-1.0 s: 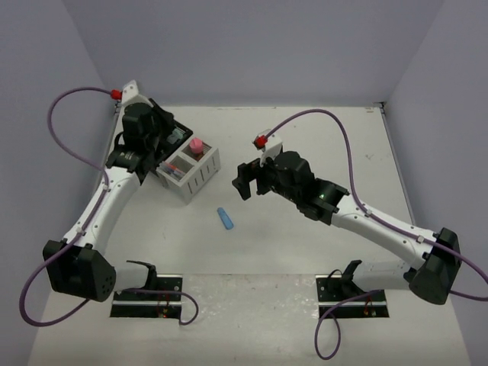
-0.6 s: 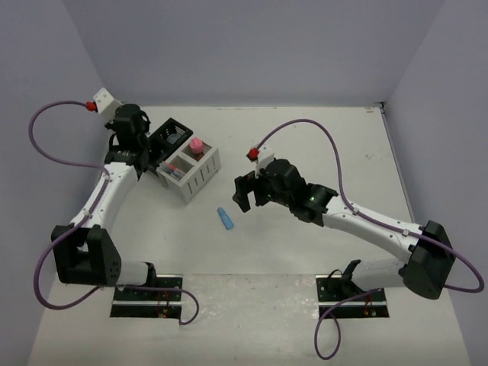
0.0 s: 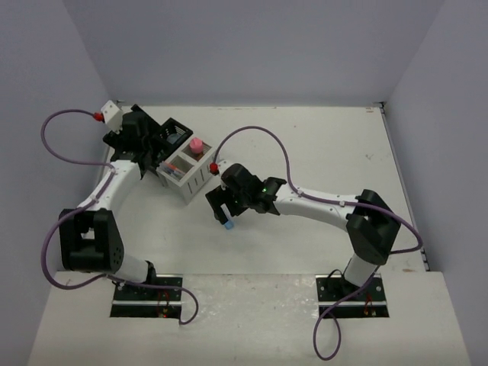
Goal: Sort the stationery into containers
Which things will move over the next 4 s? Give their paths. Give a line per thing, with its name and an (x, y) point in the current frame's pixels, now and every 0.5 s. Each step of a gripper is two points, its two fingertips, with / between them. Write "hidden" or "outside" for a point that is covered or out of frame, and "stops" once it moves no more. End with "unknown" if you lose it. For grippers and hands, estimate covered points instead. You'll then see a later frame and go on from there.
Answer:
blue highlighter: (226, 218) (226, 218) hidden (232, 175) hidden hidden hidden hidden (152, 162)
robot's left gripper: (127, 141)/(146, 122) (132, 122)/(154, 107) (167, 158)/(187, 151) (225, 172)/(234, 174) (236, 166)/(237, 166) (151, 131)/(153, 129) (141, 143)/(144, 140) (138, 140)/(162, 124) (109, 165)/(139, 153)
robot's right gripper: (217, 217)/(236, 202) (225, 224)/(230, 220) (234, 215)/(239, 212) (233, 186)/(239, 183) (228, 192)/(253, 177) (255, 203)/(280, 191) (266, 201)/(291, 189) (275, 195)/(303, 186) (326, 179)/(359, 183)

